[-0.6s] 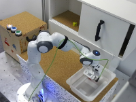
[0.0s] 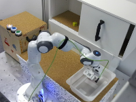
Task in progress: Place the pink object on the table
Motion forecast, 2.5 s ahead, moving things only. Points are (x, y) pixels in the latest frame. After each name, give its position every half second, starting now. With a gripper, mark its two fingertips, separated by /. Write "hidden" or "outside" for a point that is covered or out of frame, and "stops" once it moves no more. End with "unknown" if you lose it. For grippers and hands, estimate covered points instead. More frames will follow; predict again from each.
gripper: (94, 76)/(91, 74) (94, 69)/(91, 67) (85, 58)/(82, 56) (78, 55)/(75, 54) (75, 59)/(72, 58) (74, 62)/(72, 60)

